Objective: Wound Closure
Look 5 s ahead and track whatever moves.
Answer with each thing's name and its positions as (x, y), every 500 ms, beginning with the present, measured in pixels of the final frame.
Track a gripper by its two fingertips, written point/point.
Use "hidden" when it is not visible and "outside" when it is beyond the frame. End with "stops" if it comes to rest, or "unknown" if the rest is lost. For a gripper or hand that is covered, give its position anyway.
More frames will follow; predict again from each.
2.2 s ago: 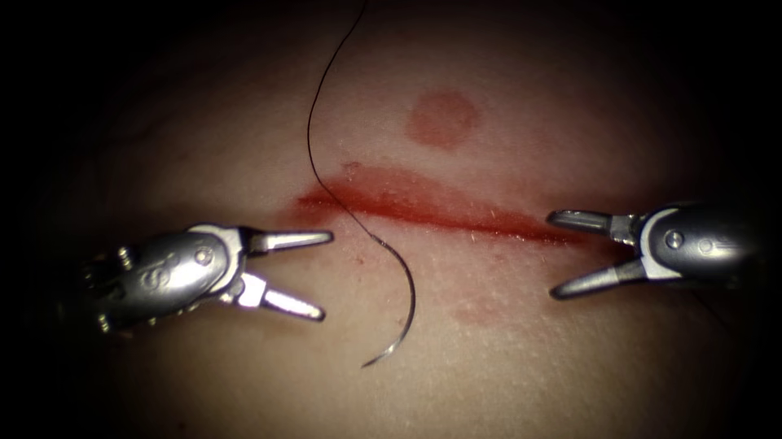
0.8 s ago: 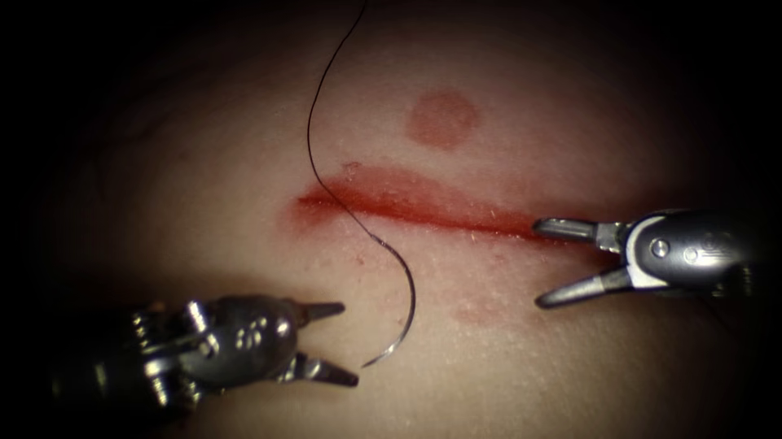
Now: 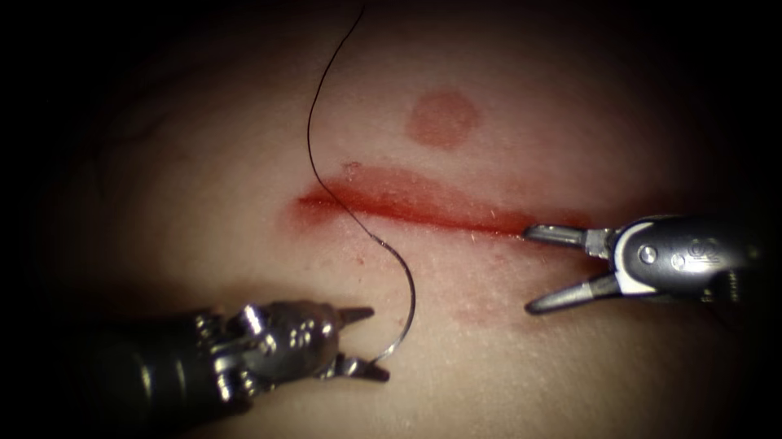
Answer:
curved suture needle: (400, 300) (400, 300) (400, 300) (400, 300) (400, 300) (400, 300) (402, 301) (407, 303) (408, 291) (398, 254) (385, 228)
black suture thread: (318, 119) (318, 119) (318, 119) (318, 119) (318, 119) (318, 119) (320, 121) (320, 121) (322, 115) (308, 97) (286, 84)
left gripper: (373, 312)/(389, 376) (373, 315)/(386, 376) (381, 330)/(392, 380) (387, 336)/(395, 379) (390, 334)/(396, 374) (393, 334)/(398, 371) (398, 344)/(400, 374) (405, 351)/(405, 370) (405, 345)/(405, 355) (395, 314)/(396, 323) (384, 291)/(386, 301)
right gripper: (523, 233)/(527, 309) (523, 233)/(527, 309) (520, 236)/(523, 311) (513, 242)/(516, 317) (510, 245)/(514, 320) (508, 246)/(512, 322) (503, 249)/(508, 323) (497, 253)/(502, 328) (493, 255)/(498, 331) (486, 231)/(475, 305) (463, 180)/(423, 249)

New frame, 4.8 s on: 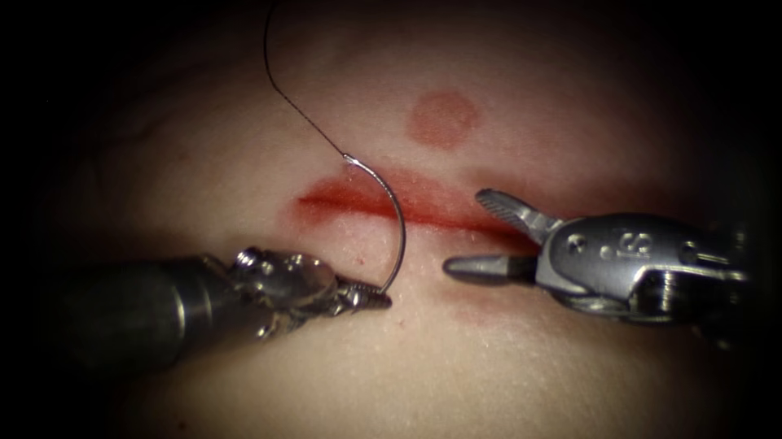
curved suture needle: (386, 228) (383, 228) (381, 226) (383, 227) (385, 229) (386, 229) (385, 229) (384, 228) (391, 230) (396, 238) (402, 242)
black suture thread: (283, 84) (288, 84) (286, 83) (291, 84) (295, 85) (302, 85) (315, 85) (328, 84) (364, 82) (401, 88) (421, 84)
left gripper: (389, 294)/(390, 304) (379, 288)/(382, 298) (377, 286)/(379, 294) (377, 287)/(380, 295) (376, 287)/(379, 296) (373, 283)/(376, 294) (365, 275)/(369, 286) (356, 266)/(362, 279) (357, 268)/(363, 281) (360, 268)/(367, 282) (350, 258)/(377, 310)
right gripper: (478, 194)/(444, 266) (439, 167)/(393, 231) (399, 164)/(352, 224) (395, 159)/(349, 215) (393, 160)/(349, 214) (398, 161)/(354, 213) (400, 164)/(355, 215) (403, 167)/(356, 217) (404, 163)/(360, 211) (398, 178)/(369, 209) (406, 171)/(376, 200)

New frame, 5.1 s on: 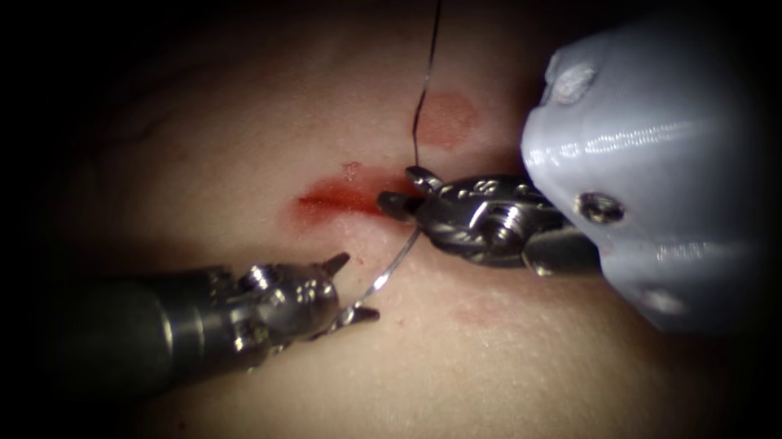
curved suture needle: (403, 243) (426, 230) (442, 219) (455, 211) (467, 201) (466, 203) (469, 209) (465, 209) (454, 211) (449, 217) (441, 214)
black suture thread: (425, 83) (493, 82) (562, 88) (613, 98) (635, 102) (638, 105) (647, 109) (643, 107) (635, 105) stops
left gripper: (348, 256)/(379, 316) (347, 269)/(369, 332) (363, 259)/(380, 316) (406, 234)/(424, 280) (424, 241)/(439, 286) (433, 245)/(447, 289) (431, 241)/(447, 286) (437, 238)/(451, 283) (458, 243)/(472, 283) (466, 256)/(473, 277) (459, 257)/(462, 267)
right gripper: (408, 169)/(378, 199) (413, 155)/(390, 188) (417, 140)/(399, 177) (423, 127)/(407, 168) (438, 115)/(422, 155) (437, 115)/(420, 157) (441, 118)/(424, 161) (438, 117)/(420, 160) (427, 117)/(409, 162) (418, 123)/(402, 168) (414, 121)/(398, 167)

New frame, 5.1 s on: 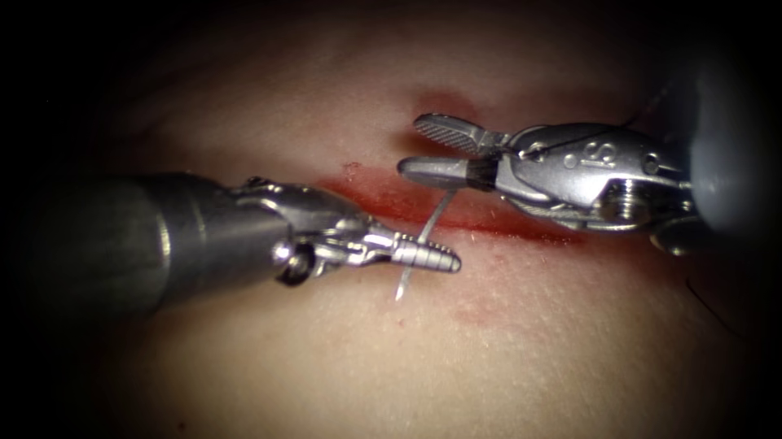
curved suture needle: (439, 213) (437, 219) (439, 219) (435, 219) (434, 222) (437, 224) (439, 226) (446, 227) (454, 227) (493, 239) (510, 254)
black suture thread: (633, 110) (613, 101) (584, 94) (528, 74) (516, 73) (513, 73) (510, 73) (511, 71) (513, 68) (561, 76) (578, 86)
left gripper: (457, 256)/(459, 265) (463, 257)/(466, 266) (466, 265)/(467, 272) (466, 266)/(467, 273) (463, 270)/(464, 277) (464, 273)/(465, 280) (465, 276)/(467, 282) (475, 267)/(479, 289) (486, 255)/(493, 296) (445, 234)/(447, 288) (400, 212)/(396, 281)
right gripper: (413, 121)/(397, 166) (423, 110)/(398, 185) (424, 104)/(398, 178) (425, 117)/(400, 191) (448, 107)/(423, 184) (441, 122)/(424, 175) (434, 136)/(425, 165) (437, 140)/(430, 162) (444, 141)/(436, 161) (483, 156)/(477, 176) (501, 176)/(496, 194)

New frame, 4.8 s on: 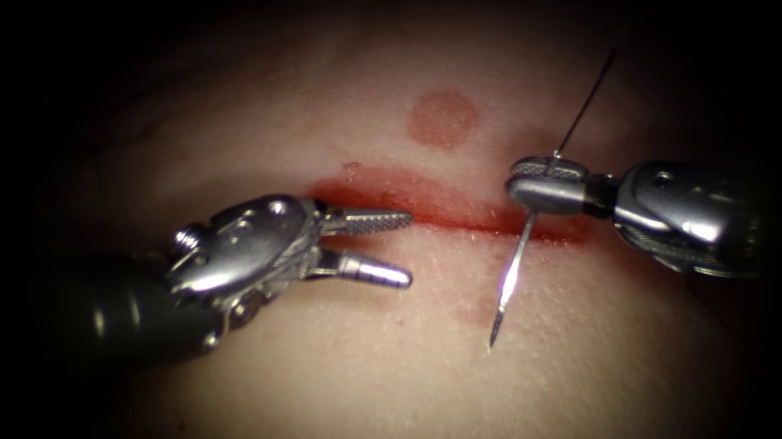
curved suture needle: (520, 249) (494, 263) (492, 273) (486, 278) (490, 279) (492, 278) (421, 235) (387, 185) (373, 132) (354, 96) (353, 93)
black suture thread: (596, 83) (551, 91) (546, 94) (540, 95) (539, 96) (534, 95) (421, 77) (347, 55) (306, 38) (274, 51) (274, 79)
left gripper: (413, 219)/(411, 282) (380, 200)/(374, 280) (372, 198)/(363, 280) (368, 198)/(362, 270) (335, 212)/(331, 277) (332, 199)/(332, 263) (333, 198)/(334, 262) (330, 200)/(332, 262) (325, 211)/(328, 271) (325, 219)/(328, 278) (329, 228)/(331, 284)
right gripper: (512, 167)/(507, 187) (483, 188)/(479, 205) (481, 201)/(475, 218) (474, 206)/(469, 222) (475, 207)/(469, 224) (475, 206)/(470, 223) (400, 161)/(393, 180) (361, 110)/(355, 130) (341, 60)/(336, 81) (323, 33)/(318, 56) (318, 43)/(315, 65)

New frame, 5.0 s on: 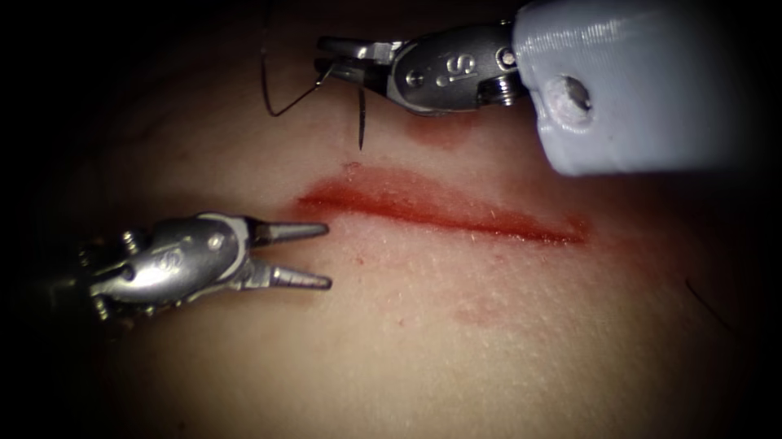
curved suture needle: (353, 93) (337, 102) (322, 111) (325, 121) (325, 130) stops
black suture thread: (274, 79) (262, 99) (254, 119) (260, 125) stops
left gripper: (329, 228)/(331, 284) (328, 259)/(330, 305) (326, 272)/(329, 315) (326, 272)/(329, 315) (327, 270)/(329, 314) (331, 255)/(334, 296) (342, 202)/(350, 230) (338, 206)/(346, 233) (339, 221)/(347, 245) (337, 231)/(343, 253) (324, 224)/(331, 245)
right gripper: (318, 43)/(315, 65) (301, 61)/(299, 83) (280, 81)/(280, 99) (285, 95)/(285, 113) (285, 107)/(286, 124) (288, 111)/(288, 127) (292, 104)/(293, 120) stops

